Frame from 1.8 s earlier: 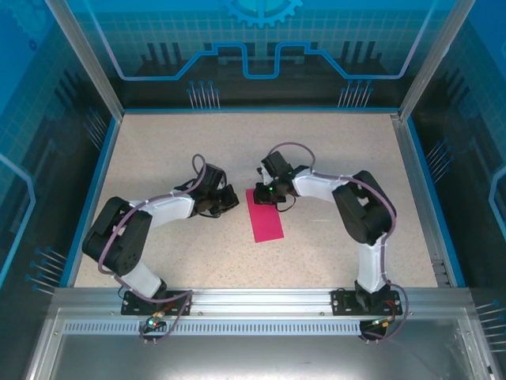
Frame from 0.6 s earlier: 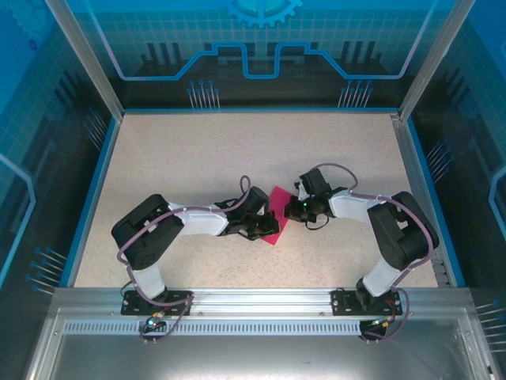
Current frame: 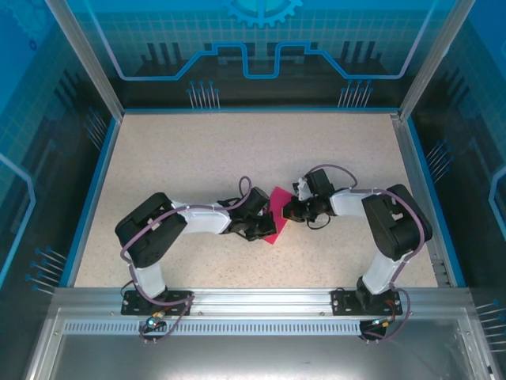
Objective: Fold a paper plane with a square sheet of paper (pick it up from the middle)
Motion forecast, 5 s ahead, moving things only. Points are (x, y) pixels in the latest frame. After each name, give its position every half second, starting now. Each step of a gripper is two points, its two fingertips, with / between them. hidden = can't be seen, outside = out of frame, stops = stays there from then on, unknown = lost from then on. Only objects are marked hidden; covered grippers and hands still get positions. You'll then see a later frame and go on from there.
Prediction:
pink folded paper: (274, 215) (274, 215) (274, 215) (272, 215) (262, 217) stops
robot's left gripper: (273, 233)/(274, 233) (273, 233)/(273, 233) (273, 233)/(273, 233) (259, 212)/(264, 209) (223, 220)/(234, 212) (228, 227)/(239, 219) (234, 236)/(246, 228) (240, 241)/(253, 233) (245, 239)/(258, 232) (248, 239)/(261, 233) (250, 235)/(259, 231)
robot's right gripper: (283, 216)/(283, 216) (292, 204)/(292, 204) (306, 184)/(306, 184) (286, 198)/(289, 198) (270, 203)/(274, 202) (262, 198)/(268, 197) stops

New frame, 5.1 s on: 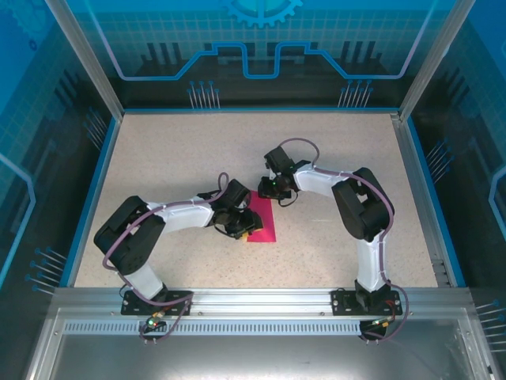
pink folded paper: (259, 216) (259, 216) (258, 215) (258, 217) (256, 213) (255, 214) (257, 214) (260, 214) (261, 212) (256, 201) (255, 201)
robot's left gripper: (250, 234)/(260, 229) (252, 219)/(261, 216) (250, 210)/(263, 205) (250, 225)/(254, 223) (250, 220)/(250, 220) (253, 217)/(254, 217) (244, 222)/(245, 222) (250, 213)/(251, 213) (257, 220)/(258, 220) (247, 211)/(248, 211) (245, 204)/(245, 204)
robot's right gripper: (262, 196)/(268, 196) (262, 196)/(268, 197) (261, 196)/(268, 197) (262, 196)/(268, 196) (270, 195)/(276, 196) (266, 207)/(269, 207) (277, 207)/(280, 208) (272, 211)/(275, 211) (275, 207)/(277, 208) (279, 213)/(282, 213) (280, 211)/(283, 211)

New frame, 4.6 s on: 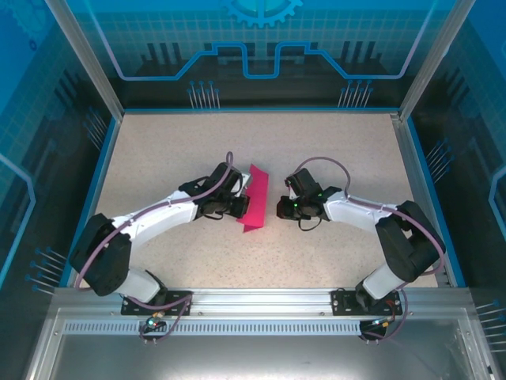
pink folded paper: (255, 199) (255, 202) (256, 206) (257, 209) stops
robot's left gripper: (245, 207)/(245, 207) (249, 207)/(249, 207) (250, 216)/(251, 216) (248, 221)/(253, 221) (255, 220)/(261, 219) (260, 217)/(262, 217) stops
robot's right gripper: (279, 212)/(282, 212) (280, 211)/(283, 211) (268, 214)/(270, 214) (264, 214)/(266, 214) (265, 214)/(266, 214) (263, 210)/(266, 211) (264, 210)/(269, 211) (261, 212)/(264, 213) (262, 214)/(262, 214) (266, 215)/(266, 215) (268, 214)/(268, 214)

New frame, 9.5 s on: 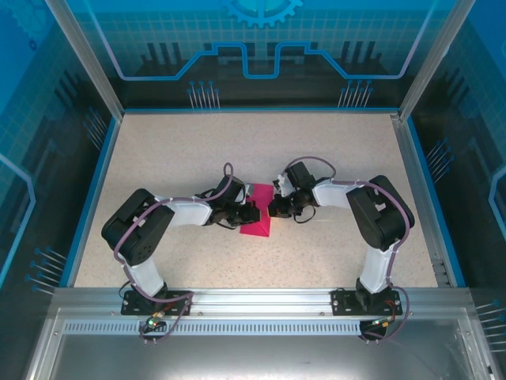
robot's right gripper: (269, 215)/(269, 215) (269, 215)/(269, 215) (268, 213)/(268, 213) (268, 213)/(268, 213) (268, 213)/(268, 214) (270, 200)/(274, 200) (261, 223)/(263, 223) (262, 229)/(263, 229) stops

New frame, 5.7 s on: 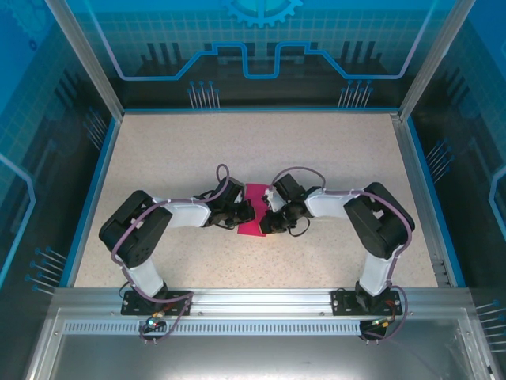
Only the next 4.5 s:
robot's left gripper: (252, 216)/(253, 216) (252, 216)/(253, 216) (252, 216)/(253, 216) (248, 213)/(249, 213) (245, 207)/(246, 206) (240, 193)/(240, 193) (249, 210)/(249, 209) stops
robot's right gripper: (262, 232)/(264, 232) (267, 232)/(269, 232) (260, 229)/(262, 229) (262, 231)/(263, 230) (262, 231)/(263, 230) (262, 231)/(263, 230) (262, 230)/(263, 230) (259, 227)/(261, 226) (253, 222)/(254, 222) (251, 219)/(252, 219)

